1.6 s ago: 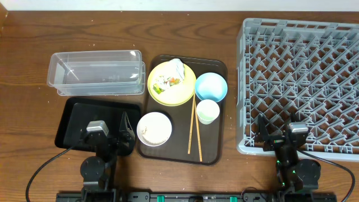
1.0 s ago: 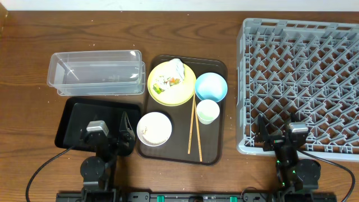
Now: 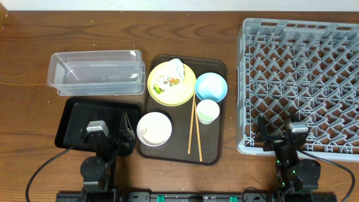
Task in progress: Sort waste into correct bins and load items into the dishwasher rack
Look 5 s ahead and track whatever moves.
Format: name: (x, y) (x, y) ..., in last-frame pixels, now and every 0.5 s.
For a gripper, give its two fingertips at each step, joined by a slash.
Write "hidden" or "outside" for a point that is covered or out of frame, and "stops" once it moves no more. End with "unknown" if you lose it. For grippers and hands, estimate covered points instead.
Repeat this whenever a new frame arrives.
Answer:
robot's left gripper: (98, 116)/(125, 113) (99, 119)/(126, 116) (99, 112)/(127, 108) (113, 116)/(139, 110) (116, 98)/(141, 95) (135, 54)/(161, 56) (163, 65)/(183, 69) (168, 72)/(179, 74) (170, 73)/(183, 75) (176, 75)/(176, 75) (157, 59)/(158, 59)
robot's right gripper: (259, 116)/(289, 113) (262, 115)/(292, 114) (269, 105)/(302, 106) (263, 102)/(294, 104) (262, 102)/(293, 104) (262, 102)/(293, 103) (262, 102)/(293, 104) stops

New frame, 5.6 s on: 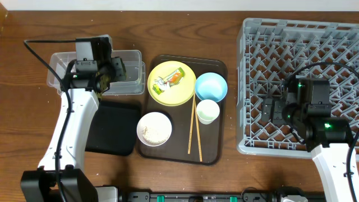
robot's left gripper: (112, 67)/(123, 65) (146, 69)/(161, 74) (159, 82)/(174, 89) (159, 88)/(172, 94) (164, 92)/(167, 93) (162, 85)/(164, 86) (142, 71)/(144, 71) (123, 63)/(138, 66) (154, 66)/(171, 74) (158, 81)/(173, 89) (165, 86)/(172, 90)

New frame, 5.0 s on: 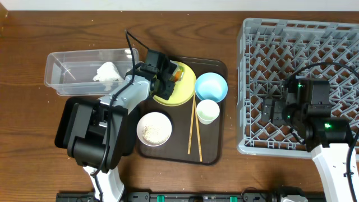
green and orange snack wrapper: (171, 79) (169, 75) (146, 57) (130, 56) (128, 65) stops
robot's left gripper: (165, 86)/(172, 90) (167, 89)/(168, 89) (152, 63)/(153, 63) (112, 62)/(123, 63) (110, 69)/(127, 69) (125, 91)/(143, 88) (158, 111)/(174, 110) (172, 125)/(176, 125) (173, 126)/(177, 126) (174, 128)/(178, 128) (174, 128)/(174, 128)

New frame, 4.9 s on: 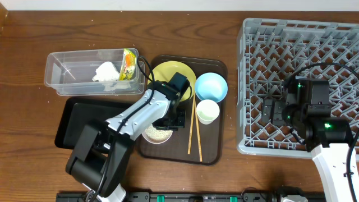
white bowl: (156, 127) (148, 118) (136, 113) (123, 110) (123, 105) (122, 104) (122, 104) (124, 105) (121, 101) (120, 101) (123, 102)
rice grains: (158, 130) (148, 121) (134, 119) (119, 120) stops
robot's left gripper: (174, 128)/(175, 128) (170, 120)/(171, 120) (134, 101)/(134, 101) (121, 102)/(121, 101) (122, 98)/(121, 98) (118, 96)/(118, 95) (117, 96)/(117, 95) stops

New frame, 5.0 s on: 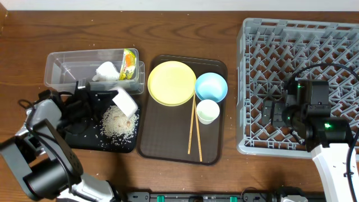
crumpled white napkin: (107, 74) (107, 74) (107, 74) (107, 74) (107, 74) (107, 74) (107, 71) (106, 67) stops
green and orange snack wrapper: (128, 65) (128, 65) (128, 65) (128, 65) (128, 65) (128, 65) (128, 63) (128, 58) stops
white bowl: (123, 102) (159, 116) (167, 117) stops
rice grains: (119, 122) (119, 122) (119, 122) (119, 122) (119, 122) (119, 121) (119, 112) (120, 105) stops
clear plastic bin: (93, 71) (93, 71) (93, 71) (93, 71) (93, 71) (93, 71) (93, 69) (93, 64) stops
black plastic tray: (99, 124) (99, 124) (99, 124) (99, 124) (99, 124) (99, 124) (100, 115) (100, 108) stops
robot's left gripper: (118, 93)/(117, 92) (166, 112)/(166, 112) (177, 119)/(182, 120) (150, 113)/(156, 113) (98, 141)/(99, 140) (104, 157)/(104, 156) (104, 142)/(104, 141) (104, 132)/(104, 131) (108, 142)/(111, 137) (129, 111)/(142, 108) (173, 93)/(187, 97)
robot's right gripper: (262, 108)/(292, 109) (262, 107)/(292, 109) (262, 107)/(292, 108) (262, 105)/(292, 107) (262, 105)/(292, 107) (262, 105)/(292, 107) (262, 105)/(292, 107) (262, 105)/(292, 107) (262, 104)/(292, 106) stops

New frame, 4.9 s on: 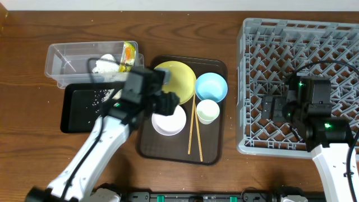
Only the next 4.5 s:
pale green cup: (208, 112) (208, 112) (208, 116) (212, 119) (213, 119) (213, 123) (205, 106) (194, 84) (199, 86) (206, 94)
robot's left gripper: (166, 96)/(180, 99) (191, 105)/(204, 110) (197, 113)/(200, 114) (176, 89)/(178, 89) (183, 97)/(192, 97) (204, 118)/(209, 119) (192, 106)/(193, 106) (180, 77)/(181, 77) (199, 94)/(199, 94) (201, 96)/(202, 96)
robot's right gripper: (262, 101)/(293, 103) (262, 102)/(293, 103) (262, 103)/(292, 105) (263, 90)/(294, 92) (260, 94)/(289, 96) (259, 97)/(288, 99) (260, 97)/(287, 100) (225, 98)/(242, 89) (209, 104)/(213, 87) (210, 105)/(211, 91)

